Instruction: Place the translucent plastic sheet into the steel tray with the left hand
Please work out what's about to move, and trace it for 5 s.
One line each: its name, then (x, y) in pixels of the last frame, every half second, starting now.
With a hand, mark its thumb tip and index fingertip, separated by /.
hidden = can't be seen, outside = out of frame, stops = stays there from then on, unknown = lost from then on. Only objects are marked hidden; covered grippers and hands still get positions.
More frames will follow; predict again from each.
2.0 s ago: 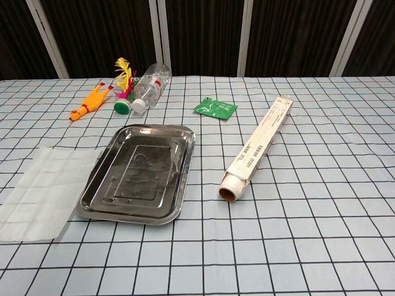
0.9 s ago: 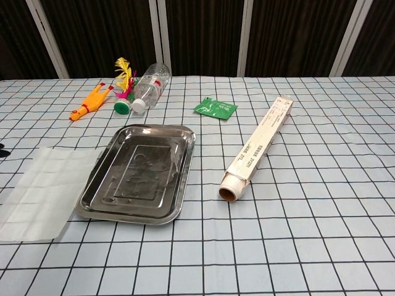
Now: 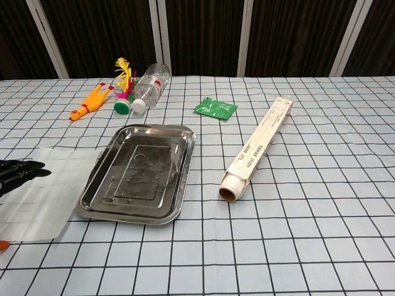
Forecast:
translucent plastic sheet: (48, 191) (47, 189) (50, 184) (56, 174) (63, 163) (68, 156) (71, 149) (72, 141) (74, 132) (76, 121) (98, 117)
left robot hand: (9, 244)/(51, 173) (13, 242)/(52, 174) (15, 231)/(52, 169) (21, 216)/(55, 160) (29, 198)/(60, 152) (31, 186)/(56, 149) (33, 175)/(46, 159) (35, 162)/(41, 153) (38, 149)/(37, 147) (42, 130)/(41, 128) (69, 117)/(68, 114)

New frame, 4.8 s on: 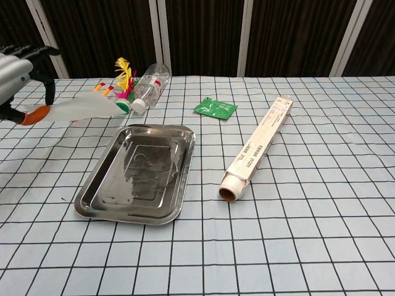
translucent plastic sheet: (79, 108) (125, 129) (162, 149) (136, 157) (120, 161) (121, 160) (140, 167) (150, 173) stops
left robot hand: (50, 108)/(49, 105) (98, 130)/(98, 127) (131, 151)/(132, 150) (89, 158)/(90, 156) (69, 165)/(69, 163) (71, 170)/(72, 168) (78, 189)/(108, 150) (69, 202)/(121, 146) (79, 199)/(130, 164) (106, 192)/(150, 178) (118, 191)/(157, 178)

